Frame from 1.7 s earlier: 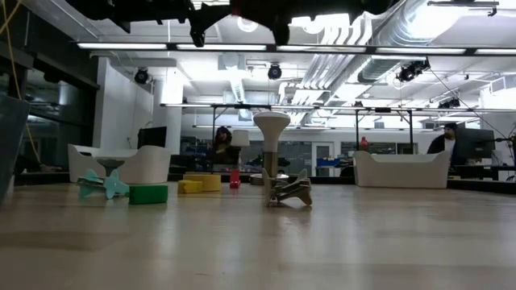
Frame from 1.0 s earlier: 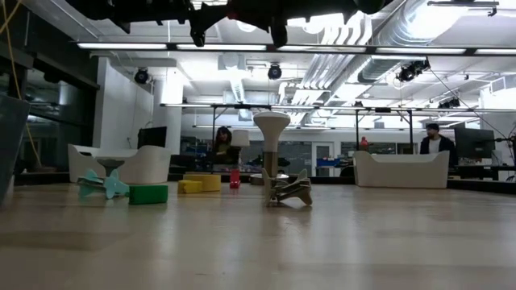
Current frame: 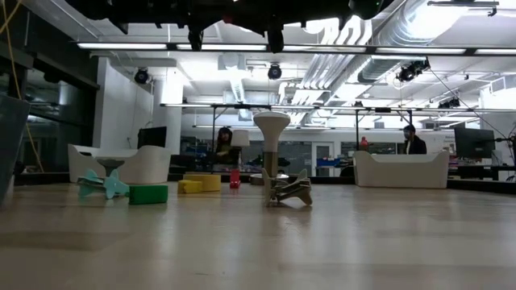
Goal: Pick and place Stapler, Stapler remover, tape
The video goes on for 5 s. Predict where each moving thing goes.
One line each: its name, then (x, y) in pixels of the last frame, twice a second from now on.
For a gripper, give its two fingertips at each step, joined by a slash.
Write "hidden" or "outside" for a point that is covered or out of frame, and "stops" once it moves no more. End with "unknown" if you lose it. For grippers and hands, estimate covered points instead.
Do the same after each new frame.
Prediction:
small red staple remover: (228, 18) (228, 18) (225, 36) (213, 68) (162, 115) (130, 143) hidden hidden hidden hidden hidden
robot's left gripper: (235, 11)/(234, 6) (235, 10)/(234, 6) (235, 16)/(234, 12) (222, 65)/(223, 63) (161, 120)/(165, 120) (130, 151)/(133, 151) (121, 162)/(130, 163) (148, 151)/(163, 147) (186, 134)/(200, 126) (213, 138)/(230, 128) (220, 151)/(238, 143)
robot's right gripper: (225, 12)/(226, 16) (225, 12)/(226, 16) (224, 12)/(229, 28) (232, 46)/(240, 61) (235, 55)/(244, 69) (237, 59)/(246, 72) (242, 70)/(252, 82) (257, 84)/(268, 95) (301, 100)/(315, 104) (322, 108)/(336, 110) (330, 113)/(342, 113)

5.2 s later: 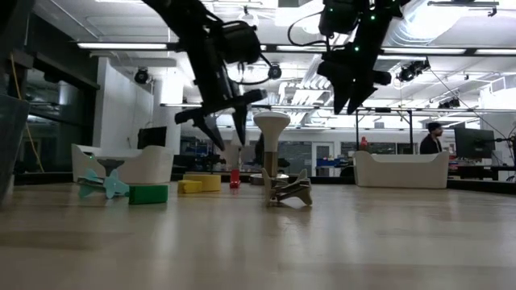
red stapler: (235, 179) (235, 179) (235, 179) (235, 179) (232, 179) (222, 164) (180, 117) (148, 124) (133, 133) (130, 143) (127, 153)
robot's left gripper: (224, 150)/(243, 146) (225, 164)/(245, 160) (223, 179)/(243, 177) (226, 188)/(243, 186) (229, 188)/(237, 187) (220, 173)/(226, 172) (178, 125)/(183, 126) (142, 121)/(147, 123) (128, 152)/(134, 153) (125, 161)/(134, 162) (121, 160)/(137, 163)
robot's right gripper: (338, 113)/(350, 113) (351, 94)/(363, 94) stops

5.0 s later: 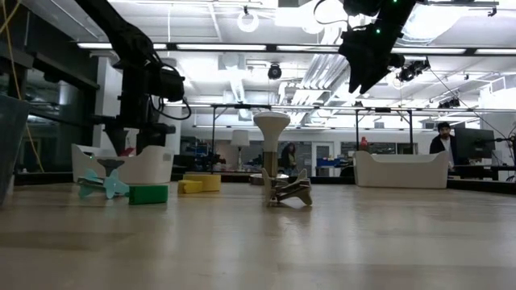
dark staple remover: (110, 172) (110, 172) (110, 172) (110, 172) (110, 172) (110, 172) (110, 172) (105, 171) (141, 155) (232, 85) (274, 4)
robot's left gripper: (121, 160)/(137, 163) (120, 141)/(132, 149) (150, 135)/(157, 137) (174, 127)/(158, 122) (152, 138)/(123, 133) (135, 167)/(100, 166) (125, 186)/(92, 188) (110, 192)/(89, 193) (146, 173)/(130, 177) (247, 86)/(244, 90) outside
robot's right gripper: (352, 93)/(362, 93) (352, 93)/(361, 94) (351, 93)/(360, 94) (350, 93)/(358, 94) (349, 92)/(356, 94) (348, 92)/(356, 94) (348, 92)/(356, 94) (348, 92)/(356, 94) (347, 91)/(354, 94) (329, 70)/(331, 79) (304, 39)/(303, 48)

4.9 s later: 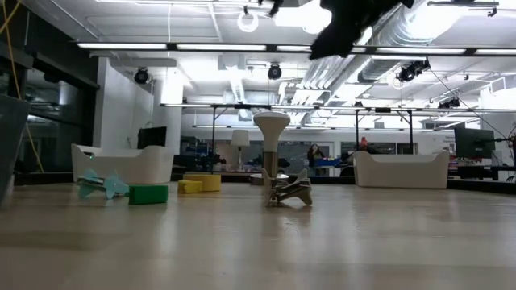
dark staple remover: (274, 4) hidden hidden hidden hidden hidden hidden (294, 24) (340, 82) (369, 135) (386, 154)
robot's left gripper: (277, 4)/(281, 4) outside outside outside outside outside outside outside outside (228, 7)/(237, 3) (213, 36)/(223, 33)
robot's right gripper: (313, 51)/(312, 60) outside outside outside outside outside outside outside/(288, 3) (337, 81)/(339, 82) (378, 134)/(380, 134) (389, 153)/(394, 154)

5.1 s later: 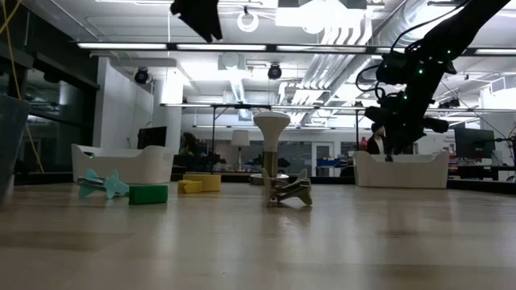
yellow tape roll: (202, 183) (202, 183) (202, 183) (199, 182) (184, 173) (156, 135) (108, 84) (71, 67) hidden hidden hidden
robot's left gripper: (211, 43)/(220, 41) (202, 104)/(212, 104) (187, 159)/(201, 155) (179, 189)/(193, 186) (181, 188)/(183, 187) (157, 145)/(158, 144) (113, 99)/(112, 98) (27, 70)/(25, 69) outside outside outside
robot's right gripper: (388, 153)/(395, 154) (381, 142)/(392, 145) (379, 117)/(389, 122) (379, 115)/(389, 120) (379, 115)/(389, 120) (380, 116)/(389, 121) (380, 116)/(389, 121) (379, 115)/(388, 120) (377, 114)/(386, 120) (381, 117)/(390, 123) (383, 121)/(392, 126)

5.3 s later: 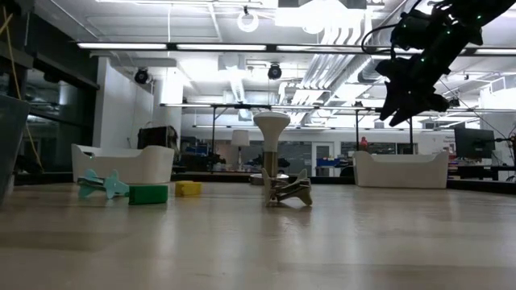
teal animal-shaped staple remover: (103, 184) (103, 184) (103, 184) (103, 184) (102, 184) (100, 184) (99, 184) (102, 182) (115, 173) hidden hidden
robot's left gripper: outside (47, 55)/(54, 36) (120, 113)/(151, 104) (98, 163)/(130, 169) (90, 169)/(123, 177) (66, 192)/(100, 200) (78, 195)/(103, 200) (80, 196)/(90, 197) (123, 175)/(130, 173) (270, 60)/(276, 53) (317, 7)/outside
robot's right gripper: (382, 120)/(391, 125) (382, 120)/(391, 126) (380, 119)/(388, 125) (380, 118)/(387, 124) (380, 117)/(386, 123) (380, 117)/(386, 123) (380, 117)/(386, 123) (380, 117)/(386, 123) (379, 113)/(384, 121) (366, 56)/(361, 73) outside

